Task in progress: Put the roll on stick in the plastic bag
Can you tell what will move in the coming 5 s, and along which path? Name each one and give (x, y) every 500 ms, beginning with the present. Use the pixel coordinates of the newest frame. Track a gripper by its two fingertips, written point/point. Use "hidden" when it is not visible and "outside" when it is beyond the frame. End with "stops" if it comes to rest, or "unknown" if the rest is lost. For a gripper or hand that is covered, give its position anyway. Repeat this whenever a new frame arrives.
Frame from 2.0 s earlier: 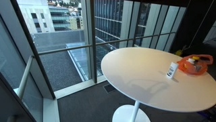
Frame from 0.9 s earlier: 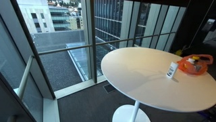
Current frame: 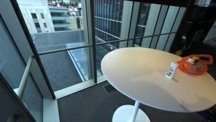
white roll-on stick: (172, 70) (172, 70) (172, 70) (172, 70) (172, 70) (172, 70) (173, 67) (175, 60) (183, 52) (192, 48) (200, 47)
black robot gripper: (181, 49)/(193, 52) (179, 50)/(190, 52) (177, 52)/(189, 54) (176, 57)/(188, 58) (173, 60)/(184, 61) (172, 63)/(181, 63) (174, 62)/(179, 61) (177, 55)/(181, 54) (185, 46)/(190, 46) (194, 43)/(199, 43) (202, 41)/(207, 43)

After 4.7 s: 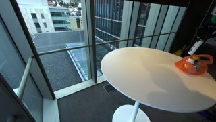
white roll-on stick: (196, 47) (203, 48) (205, 51) (204, 54) (201, 56) (198, 58) (197, 60) (195, 62) (194, 63) stops
orange plastic bag with items: (193, 65) (193, 65) (193, 65) (193, 65) (191, 64) (188, 64) stops
black robot gripper: (198, 41)/(203, 42) (205, 42)/(210, 43) (207, 45)/(212, 46) (206, 48)/(210, 49) (203, 50)/(208, 52) (200, 51)/(205, 53) (198, 54)/(203, 55) (196, 55)/(202, 57) (193, 56)/(203, 58) (190, 54)/(202, 57) (187, 53)/(200, 55)

